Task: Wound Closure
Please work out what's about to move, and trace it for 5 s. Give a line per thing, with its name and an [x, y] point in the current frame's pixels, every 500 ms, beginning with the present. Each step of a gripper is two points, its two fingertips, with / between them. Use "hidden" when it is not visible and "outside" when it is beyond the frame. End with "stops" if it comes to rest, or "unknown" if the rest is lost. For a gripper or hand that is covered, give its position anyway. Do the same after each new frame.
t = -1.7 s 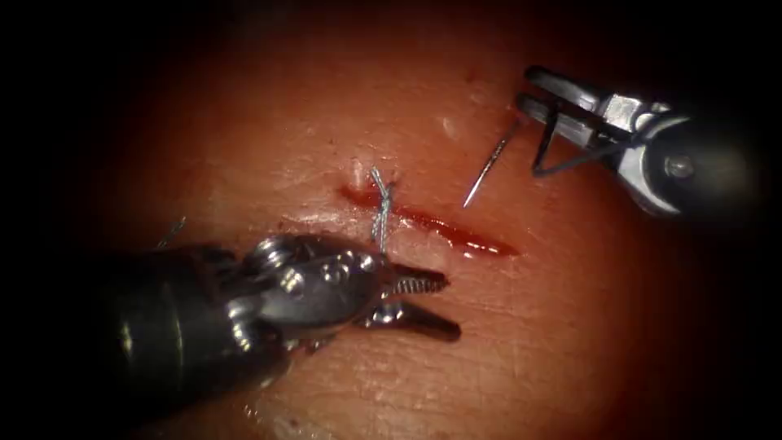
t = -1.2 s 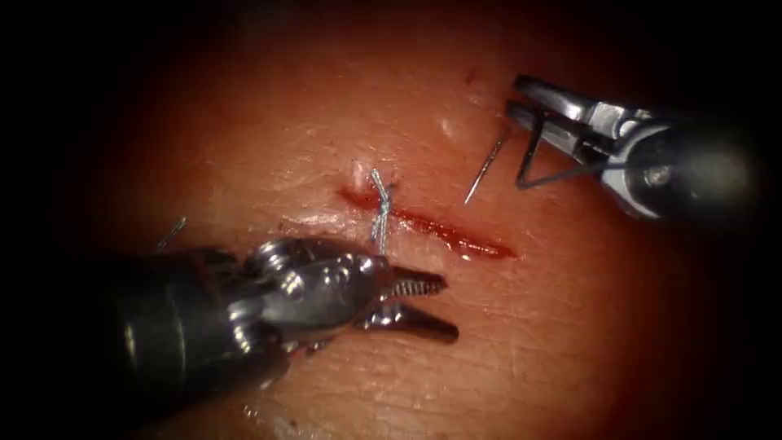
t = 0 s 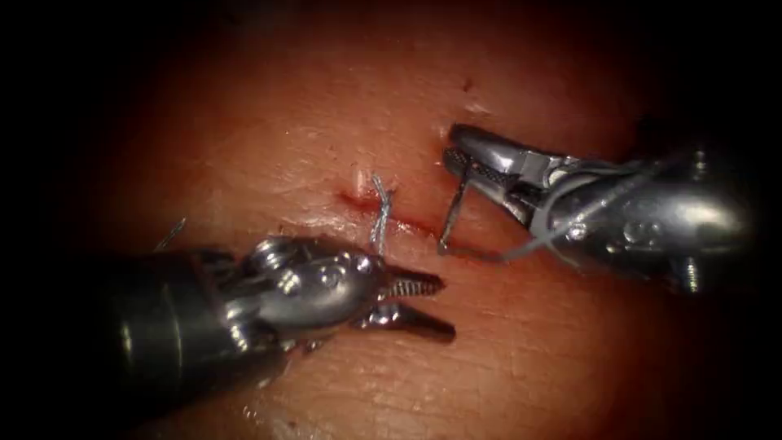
curved suture needle: [457, 194] [472, 186] [486, 177] [485, 161] [484, 145] [478, 143] [458, 183] [440, 249] [435, 264] [439, 260] [446, 251]
blue-grey suture thread: [595, 204] [597, 186] [599, 167] [582, 111] [565, 54] [556, 24] [524, 31] [536, 64] [476, 46] [486, 43] [514, 43]
left gripper: [441, 285]/[453, 334] [441, 284]/[451, 328] [440, 282]/[450, 323] [435, 283]/[442, 320] [430, 283]/[435, 318] [426, 284]/[433, 318] [408, 284]/[414, 317] [402, 285]/[407, 317] [398, 283]/[402, 315] [421, 272]/[409, 333] [450, 258]/[418, 357]
right gripper: [451, 131]/[445, 158] [464, 128]/[458, 155] [478, 126]/[472, 153] [480, 102]/[473, 127] [482, 78]/[474, 101] [473, 73]/[468, 94] [446, 108]/[440, 130] [437, 172]/[430, 196] [424, 190]/[406, 240] [483, 180]/[467, 234] [559, 163]/[549, 214]

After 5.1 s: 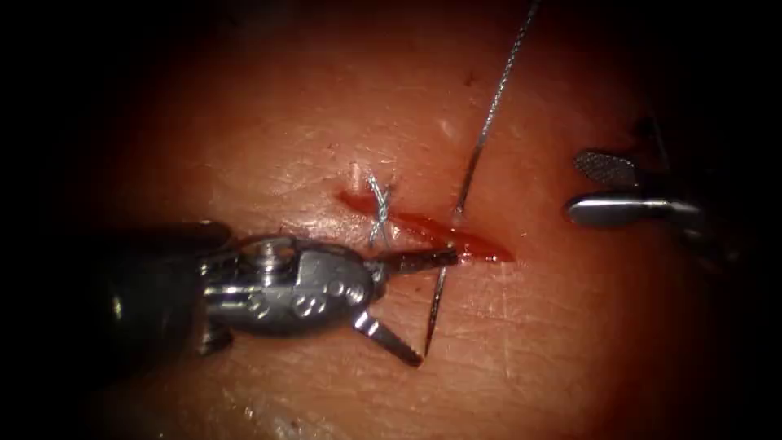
curved suture needle: [447, 249] [459, 238] [446, 263] [464, 374] [481, 324] [483, 172] [483, 130] [507, 227] [511, 235] [517, 226] [517, 207]
blue-grey suture thread: [519, 43] [544, 55] [529, 49] [513, 122] [513, 149] [512, 142] [499, 139] [493, 148] [496, 149] [503, 144] [506, 140]
left gripper: [456, 255]/[420, 362] [475, 287]/[464, 321] [479, 319]/[473, 343] [518, 425]/[508, 438] [527, 367]/[520, 381] [535, 229]/[534, 262] [533, 196]/[527, 229] [544, 303]/[536, 335] [543, 311]/[527, 359] [526, 279]/[476, 409] [482, 256]/[438, 369]
right gripper: [574, 160]/[566, 210] [556, 165]/[547, 216] [558, 171]/[549, 219] [555, 175]/[544, 225] [553, 184]/[542, 236] [555, 190]/[547, 242] [547, 185]/[544, 231] [515, 171]/[522, 206] [483, 161]/[493, 189] [489, 151]/[496, 171] [496, 127]/[496, 145]

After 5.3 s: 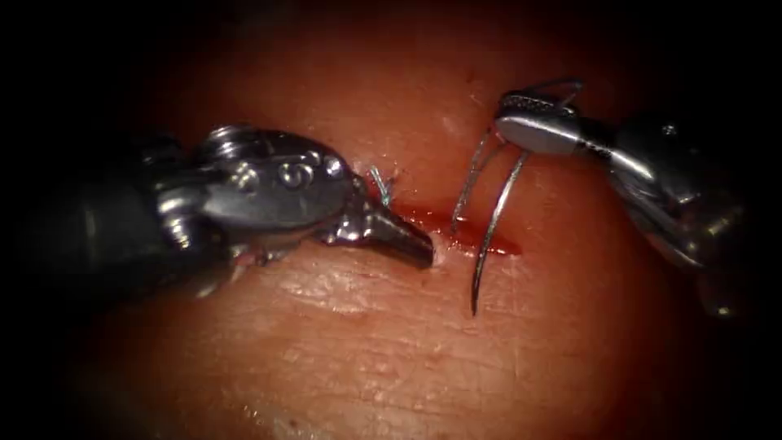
curved suture needle: [512, 188] [525, 170] [520, 171] [515, 172] [511, 174] [513, 166] [496, 161] [473, 166] [466, 167] [456, 186] [453, 196]
blue-grey suture thread: [505, 138] [513, 139] [511, 143] [508, 147] [505, 150] [504, 157] [495, 162] [484, 162] [479, 164] [473, 162] [476, 154]
left gripper: [433, 249]/[429, 263] [439, 241]/[435, 253] [443, 239]/[439, 249] [447, 237]/[442, 246] [446, 232]/[442, 242] [439, 234]/[433, 243] [437, 240]/[429, 248] [433, 245]/[424, 252] [426, 250]/[418, 256] [420, 254]/[411, 261] [430, 277]/[421, 285]
right gripper: [502, 100]/[495, 123] [528, 77]/[516, 101] [521, 76]/[509, 100] [515, 75]/[502, 98] [510, 76]/[497, 100] [507, 69]/[496, 94] [488, 70]/[475, 96] [461, 71]/[450, 96] [452, 74]/[441, 99] [431, 106]/[421, 131] [423, 120]/[416, 145]

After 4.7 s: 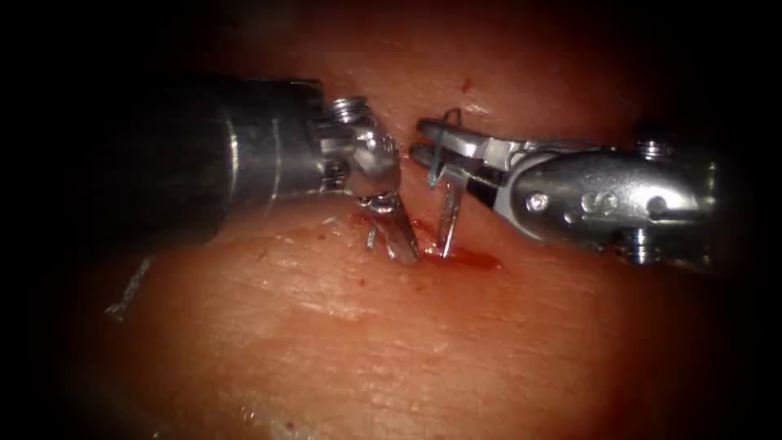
curved suture needle: [450, 199] [456, 194] [455, 200] [451, 210] [464, 194] [465, 194] [465, 193] [477, 187] [474, 169] [453, 192] [438, 260]
blue-grey suture thread: [470, 160] [479, 150] [480, 153] [484, 156] [489, 144] [489, 144] [489, 143] [500, 141] [497, 139] [487, 154] [488, 157]
left gripper: [418, 255]/[408, 263] [437, 291]/[430, 301] [409, 323]/[402, 334] [403, 323]/[397, 334] [414, 345]/[408, 357] [418, 346]/[412, 358] [421, 347]/[416, 359] [422, 346]/[417, 358] [420, 347]/[415, 359] [418, 348]/[413, 361] [414, 347]/[409, 360]
right gripper: [418, 126]/[409, 150] [426, 116]/[420, 142] [428, 116]/[422, 143] [424, 132]/[417, 159] [446, 89]/[435, 116] [449, 90]/[436, 116] [452, 91]/[437, 115] [468, 86]/[455, 109] [466, 64]/[452, 86] [433, 94]/[420, 116] [411, 170]/[401, 192]

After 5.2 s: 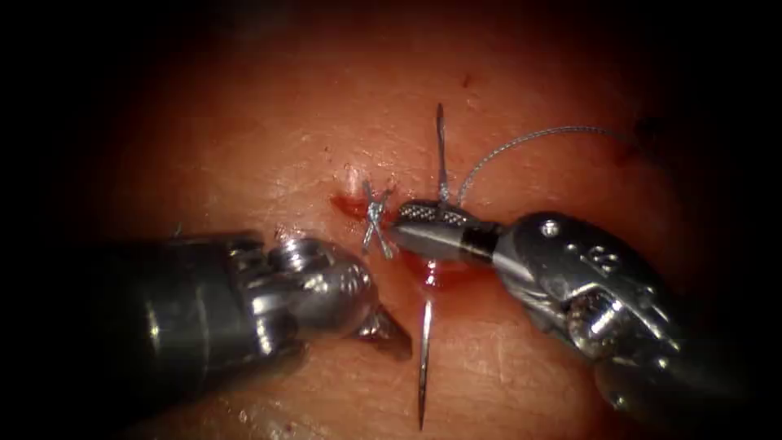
curved suture needle: [431, 296] [444, 264] [452, 255] [454, 297] [455, 352] [441, 433] [447, 361] [426, 348] hidden hidden hidden
blue-grey suture thread: [491, 158] [490, 150] [485, 147] [477, 161] [468, 178] [477, 205] [477, 196] [489, 194] [474, 188] [459, 182] [454, 183]
left gripper: [412, 346]/[407, 358] [415, 292]/[411, 343] [444, 271]/[421, 367] [460, 317]/[444, 387] [474, 380]/[470, 407] [446, 438]/[440, 438] [466, 401]/[459, 438] [446, 396]/[440, 438] [381, 220]/[374, 262] [316, 45]/[309, 83] [285, 18]/[283, 50]
right gripper: [401, 210]/[391, 232] [437, 209]/[402, 270] [543, 180]/[513, 238] [557, 177]/[529, 233] [549, 180]/[520, 236] [540, 183]/[511, 241] [502, 246]/[499, 257] [446, 248]/[444, 259] [442, 250]/[439, 261] stops

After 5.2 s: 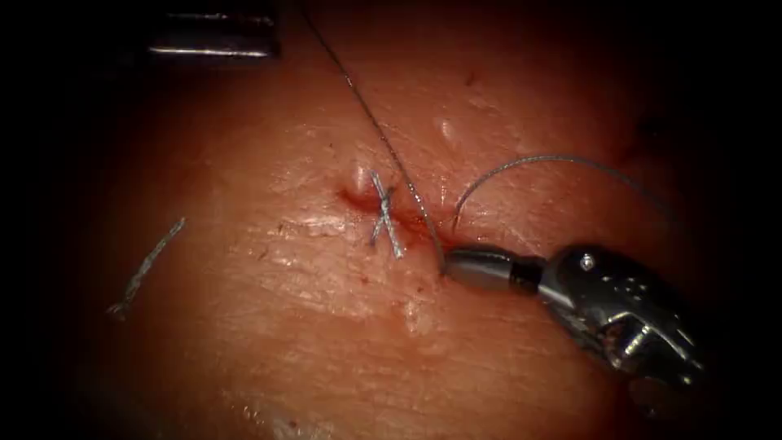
curved suture needle: hidden [262, 27] [291, 57] [312, 90] [290, 90] [262, 81] [251, 78] [252, 81] [251, 83] [247, 82] [244, 83]
blue-grey suture thread: [453, 183] [451, 181] [452, 185] [440, 204] [405, 242] [391, 249] [391, 244] [402, 224] [407, 226] [390, 260] [370, 275]
left gripper: [276, 22]/[277, 51] [289, 68]/[291, 102] [320, 101]/[324, 135] [341, 132]/[345, 164] [315, 128]/[320, 159] [288, 121]/[292, 147] [278, 118]/[281, 143] [279, 120]/[282, 146] [276, 121]/[280, 148] [271, 122]/[275, 149] [268, 123]/[271, 150]
right gripper: [446, 254]/[444, 265] [439, 252]/[428, 279] [417, 266]/[413, 279] [394, 298]/[386, 332] [333, 316]/[316, 399] [437, 274]/[412, 370] [485, 242]/[458, 332] [448, 260]/[435, 303] [438, 330]/[435, 344] [423, 424]/[419, 434] [409, 435]/[403, 438]

